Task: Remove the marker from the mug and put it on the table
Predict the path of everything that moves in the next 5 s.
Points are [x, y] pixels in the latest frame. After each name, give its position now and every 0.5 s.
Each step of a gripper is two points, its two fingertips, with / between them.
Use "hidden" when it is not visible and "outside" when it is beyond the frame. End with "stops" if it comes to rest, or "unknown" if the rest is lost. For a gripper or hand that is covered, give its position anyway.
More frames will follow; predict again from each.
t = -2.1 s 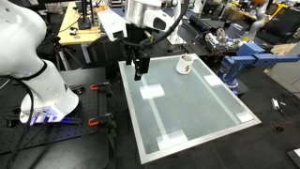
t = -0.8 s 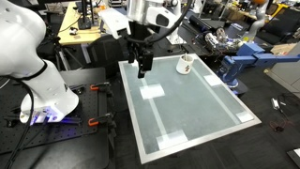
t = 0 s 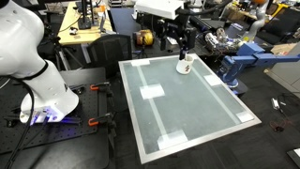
gripper: [182, 58]/[164, 50] [200, 49]/[179, 44] [198, 44]/[178, 40] [190, 42]/[173, 40] [190, 43]/[173, 41] [191, 41]/[174, 40] [195, 36]/[181, 39] [194, 42]/[181, 45] [192, 50]/[184, 52] stops

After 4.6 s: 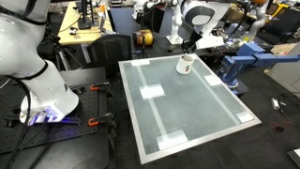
marker with green cap: [185, 61] [185, 61] [185, 61] [185, 61] [185, 61] [185, 61] [185, 61] [185, 61] [185, 61] [185, 61] [189, 56]
gripper: [192, 51]/[185, 52] [191, 51]/[184, 52] [190, 51]/[184, 53] [189, 54]/[183, 55] [190, 56]/[183, 57] [190, 58]/[185, 59] [191, 58]/[185, 59] [189, 57]/[184, 58] [188, 58]/[184, 58] [187, 58]/[185, 58] [190, 53]/[188, 53]

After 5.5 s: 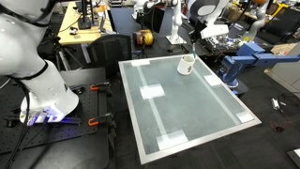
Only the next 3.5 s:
marker with green cap: [194, 49] [190, 46] [186, 46] [175, 60] [164, 75] [158, 84] [158, 88] [158, 91]
gripper: [194, 42]/[193, 42] [194, 33]/[193, 34] [187, 37]/[185, 37] [174, 51]/[172, 51] [167, 67]/[165, 66] [162, 81]/[161, 80] [167, 83]/[160, 78] [173, 81]/[161, 72]

